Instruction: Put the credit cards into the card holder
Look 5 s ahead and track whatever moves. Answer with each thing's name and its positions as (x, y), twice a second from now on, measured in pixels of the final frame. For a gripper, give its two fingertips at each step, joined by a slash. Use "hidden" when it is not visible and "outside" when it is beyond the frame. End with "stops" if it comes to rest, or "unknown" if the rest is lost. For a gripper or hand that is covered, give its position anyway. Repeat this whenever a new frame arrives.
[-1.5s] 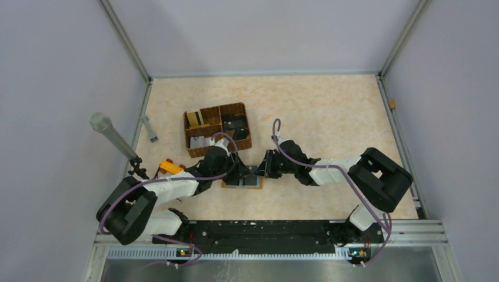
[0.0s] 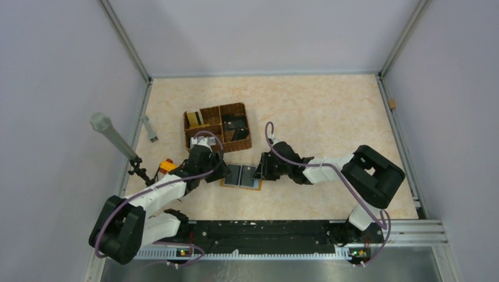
robot's right gripper: (252, 177)/(255, 177) (252, 173)/(257, 174) (252, 172)/(258, 173) (252, 172)/(258, 173) (252, 172)/(258, 173) (251, 171)/(256, 172) (252, 174)/(255, 174) (245, 174)/(248, 174) (251, 172)/(253, 171) (248, 171)/(253, 170) (242, 173)/(248, 171)

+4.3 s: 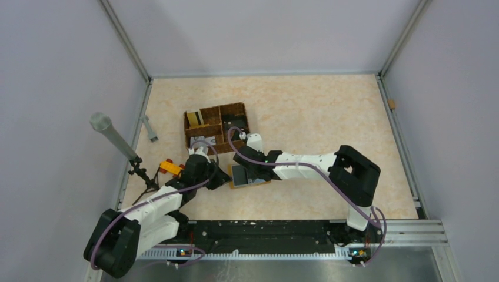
black credit card: (248, 175) (243, 176) (237, 178) stops
robot's left gripper: (230, 179)/(231, 178) (230, 181)/(232, 180) (224, 180)/(229, 177) (221, 181)/(226, 178) (219, 180)/(224, 177) (218, 180)/(224, 177) (220, 174)/(226, 170) (207, 156)/(225, 148) (185, 123)/(205, 116) (171, 130)/(190, 122) (188, 136)/(201, 127)
robot's right gripper: (251, 171)/(254, 170) (244, 173)/(250, 171) (237, 174)/(245, 171) (234, 177)/(245, 174) (233, 181)/(246, 177) (233, 179)/(246, 176) (249, 175)/(261, 172) (256, 171)/(271, 166) (265, 146)/(281, 143) (268, 142)/(284, 140) (269, 144)/(283, 142)

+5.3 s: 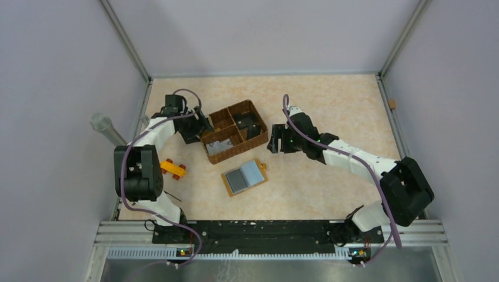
gold card with black stripe: hidden (211, 125) (211, 125) (211, 125) (209, 124) (208, 122) (208, 122) (208, 122) (207, 119) (209, 117) (240, 129)
robot's left gripper: (201, 139)/(213, 130) (192, 130)/(210, 123) (190, 124)/(209, 124) (193, 122)/(210, 126) (189, 119)/(206, 123) (190, 118)/(202, 121) (196, 118)/(200, 119) (199, 119)/(199, 119) (201, 121)/(201, 121) (199, 109)/(199, 109) (230, 127)/(230, 127)
robot's right gripper: (269, 146)/(283, 145) (269, 147)/(283, 145) (270, 148)/(283, 146) (270, 149)/(284, 148) (270, 149)/(284, 148) (270, 149)/(284, 148) (270, 149)/(284, 148) (269, 150)/(283, 149) (269, 150)/(283, 149) (271, 146)/(285, 144) (259, 136)/(269, 127)

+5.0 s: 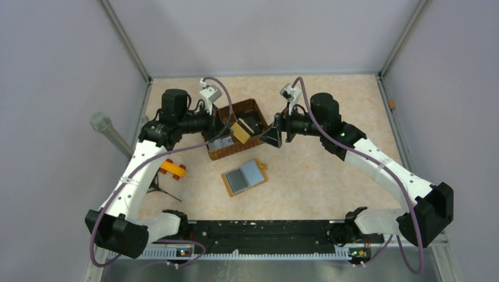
gold card with black stripe: (242, 130) (252, 151) (254, 153) (251, 170) (249, 174) (247, 175) (246, 175) (246, 176) (246, 176) (240, 178) (238, 180)
robot's left gripper: (233, 132)/(233, 132) (241, 149)/(241, 149) (231, 149)/(241, 154) (220, 180)/(232, 172) (224, 182)/(232, 175) stops
robot's right gripper: (259, 137)/(268, 127) (255, 152)/(257, 144) (255, 148)/(255, 148) (252, 166)/(252, 166) (250, 170)/(250, 170) (248, 170)/(248, 170) (248, 171)/(248, 171) (246, 173)/(248, 173) (247, 175)/(254, 173) (241, 177)/(245, 176) (239, 180)/(243, 178)

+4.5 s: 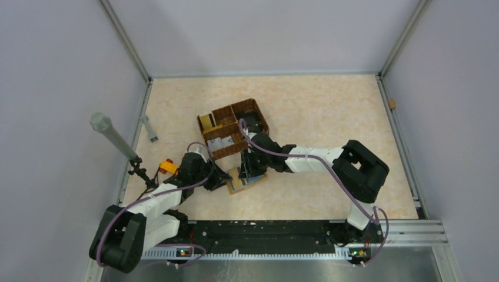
robot's left gripper: (227, 181)/(231, 178) (224, 181)/(232, 175) (207, 148)/(225, 142) (193, 115)/(212, 120) (190, 113)/(207, 121) (191, 112)/(207, 120) (189, 108)/(203, 115) (194, 111)/(200, 114) (194, 111)/(203, 116) (198, 113)/(203, 116) (193, 111)/(202, 117)
robot's right gripper: (239, 177)/(244, 176) (238, 180)/(244, 178) (253, 153)/(263, 151) (268, 152)/(278, 151) (271, 153)/(281, 152) stops

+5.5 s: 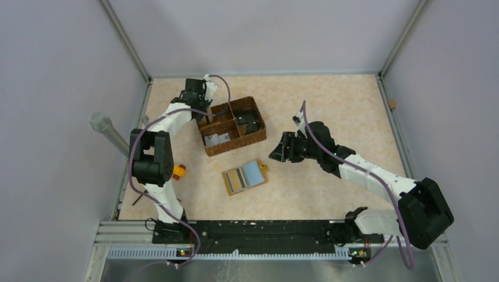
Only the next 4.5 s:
gold card with black stripe: (205, 117) (205, 116) (205, 115) (203, 113) (204, 109) (239, 136) (252, 153) (249, 148) stops
robot's left gripper: (191, 112)/(197, 115) (194, 112)/(196, 113) (196, 115)/(196, 115) (193, 109)/(193, 109) (198, 110)/(198, 110) (231, 138)/(231, 138) (240, 154)/(240, 154) (239, 147)/(247, 153) (243, 145)/(248, 149) (246, 146)/(249, 149)
robot's right gripper: (270, 155)/(280, 155) (270, 155)/(279, 155) (270, 156)/(279, 156) (270, 156)/(279, 155) (264, 141)/(273, 139) (256, 138)/(262, 130) (251, 152)/(251, 151) (250, 146)/(250, 146) (248, 144)/(248, 144) (251, 141)/(251, 141)

